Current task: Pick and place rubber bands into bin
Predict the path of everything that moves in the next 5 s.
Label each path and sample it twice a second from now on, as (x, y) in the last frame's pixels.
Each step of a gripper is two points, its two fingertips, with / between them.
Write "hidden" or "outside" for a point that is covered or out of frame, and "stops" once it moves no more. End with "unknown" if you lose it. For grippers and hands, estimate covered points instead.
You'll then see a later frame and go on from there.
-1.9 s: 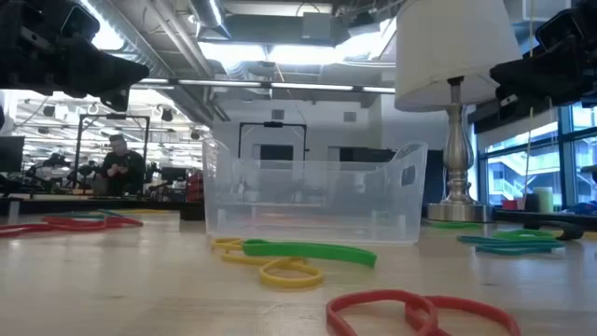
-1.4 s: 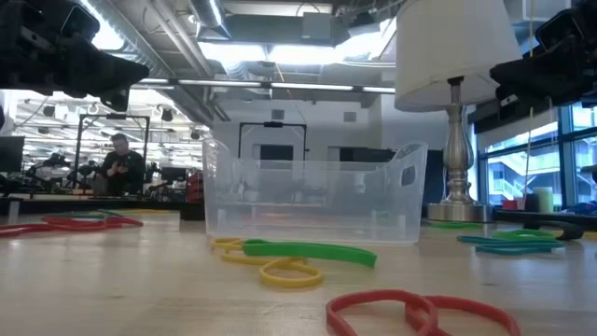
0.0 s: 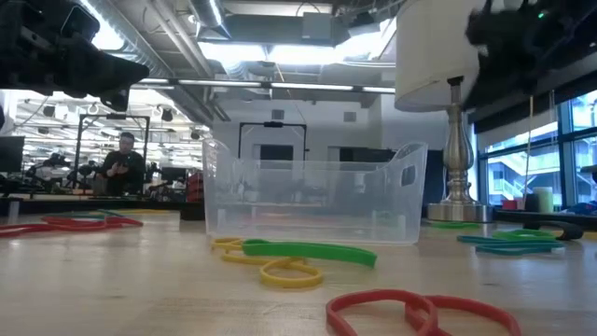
wide black rubber band: (553, 230) (553, 230) (552, 227) (505, 208) (388, 171) (296, 153) (300, 208) (301, 219) stops
robot's right gripper: (468, 117)/(468, 117) (517, 187)/(538, 190) (540, 245)/(562, 244) (511, 165)/(512, 165) (360, 62)/(360, 62) (298, 185)/(298, 185) (288, 195)/(310, 197) (260, 142)/(281, 148) (313, 74)/(314, 74) (411, 65)/(412, 65) (511, 120)/(511, 121)

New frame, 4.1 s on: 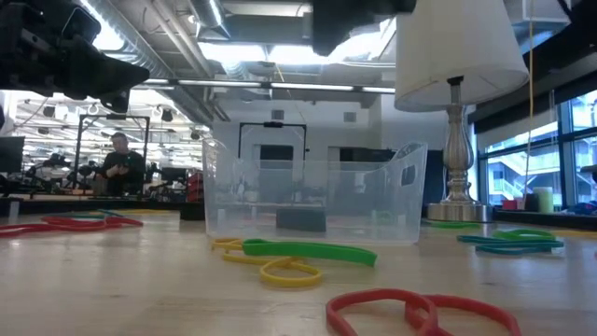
robot's left gripper: (148, 76)/(147, 75) (148, 73)/(148, 72) (162, 72)/(162, 72) (192, 82)/(192, 82) (207, 124)/(207, 124) (205, 135)/(206, 135) (174, 157)/(178, 157) (135, 199)/(144, 200) (123, 219)/(126, 220) (148, 185)/(148, 185) (147, 178)/(148, 178)
robot's right gripper: (327, 54)/(327, 54) (435, 72)/(435, 72) (519, 131)/(519, 131) (520, 145)/(520, 145) (487, 127)/(487, 128) (471, 129)/(471, 129) (465, 126)/(465, 127) (464, 126)/(465, 126) (463, 124)/(463, 125) (465, 127)/(465, 127) (473, 131)/(473, 132)

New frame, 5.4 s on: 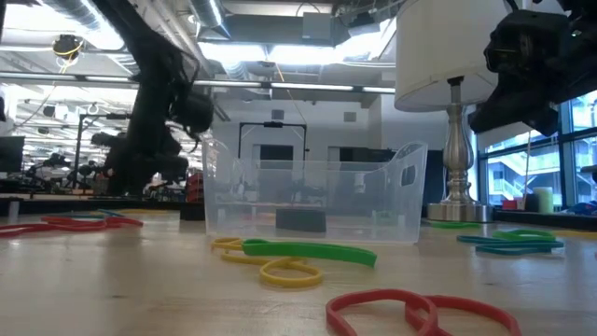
yellow rubber band: (140, 211) (140, 211) (132, 198) (197, 108) (301, 67) (311, 211) (314, 215) stops
robot's left gripper: (121, 196)/(132, 199) (111, 218)/(117, 220) (133, 177)/(133, 177) (204, 89)/(204, 89) (307, 40)/(307, 39) (303, 167)/(303, 167) (290, 188)/(305, 188) (285, 132)/(294, 129) (303, 113)/(303, 113) (248, 108)/(248, 107) (203, 68)/(203, 68)
robot's right gripper: (471, 128)/(471, 129) (468, 127)/(468, 128) (469, 128)/(469, 129) (470, 129)/(470, 129) (481, 134)/(481, 134) (488, 137)/(488, 137) (494, 141)/(494, 142) (491, 137)/(491, 138) (454, 122)/(454, 122) (396, 134)/(396, 134) (375, 187)/(384, 188)

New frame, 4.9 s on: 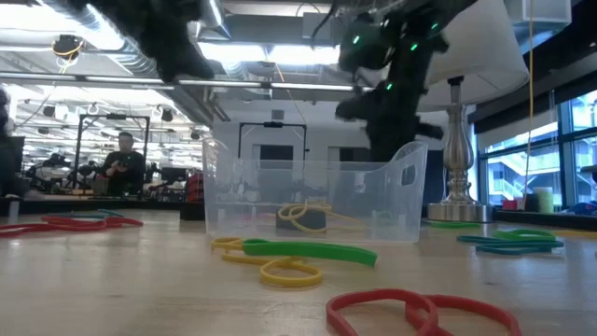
green rubber band: (392, 217) (393, 213) (394, 209) (380, 175) (357, 121) (362, 162) (364, 197) (373, 225) stops
robot's left gripper: (209, 75)/(209, 75) (196, 59)/(196, 58) (194, 61)/(194, 61) (194, 61)/(194, 61) (194, 60)/(194, 60) (194, 61)/(193, 61) (193, 62)/(193, 62) (193, 62)/(193, 62) (194, 61)/(194, 61) (200, 89)/(200, 81) (152, 161)/(150, 159)
robot's right gripper: (373, 176)/(380, 177) (385, 217)/(396, 216) (391, 208)/(392, 208) (390, 146)/(390, 146) (351, 81)/(351, 81) (364, 161)/(364, 161) (357, 165)/(370, 168) (353, 141)/(364, 146) (393, 92)/(393, 92) (456, 118)/(456, 118) (469, 123)/(469, 123)

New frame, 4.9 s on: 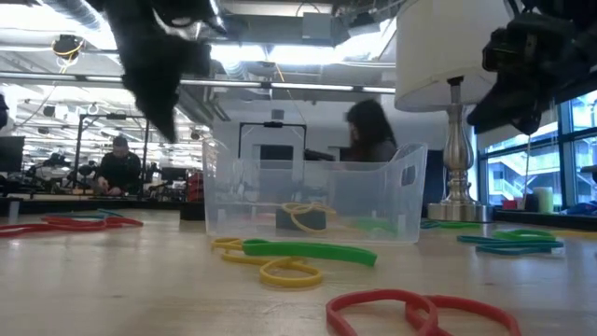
red rubber band: (67, 227) (67, 227) (67, 227) (70, 227) (129, 160) (188, 93) (224, 123) (255, 179) (268, 201) (280, 198) (285, 209)
robot's left gripper: (170, 147)/(170, 144) (112, 201)/(108, 201) (121, 229)/(126, 231) (124, 228)/(125, 228) (165, 151)/(165, 151) (234, 49)/(234, 49) (295, 45)/(295, 45) (295, 170)/(295, 170) (293, 180)/(296, 179) (299, 132)/(303, 126) (295, 138)/(297, 132)

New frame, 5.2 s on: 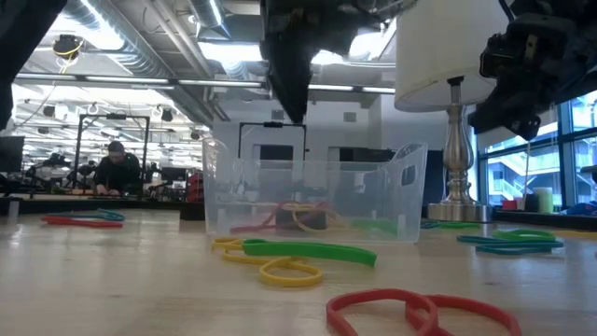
teal rubber band: (511, 245) (511, 245) (511, 245) (511, 245) (508, 239) (493, 211) (443, 154) (340, 91) (255, 165) (258, 203) (258, 220)
robot's left gripper: (296, 121)/(299, 113) (273, 95)/(273, 94) (214, 93)/(214, 93) (194, 101)/(194, 101) stops
robot's right gripper: (470, 123)/(470, 123) (460, 136)/(460, 136) (446, 153)/(446, 154) (479, 194)/(478, 195) (483, 254)/(482, 251) (474, 205)/(474, 205) (419, 80)/(419, 80) (323, 41)/(323, 41) (273, 136)/(273, 136) (267, 155)/(273, 160) (301, 73)/(305, 81)

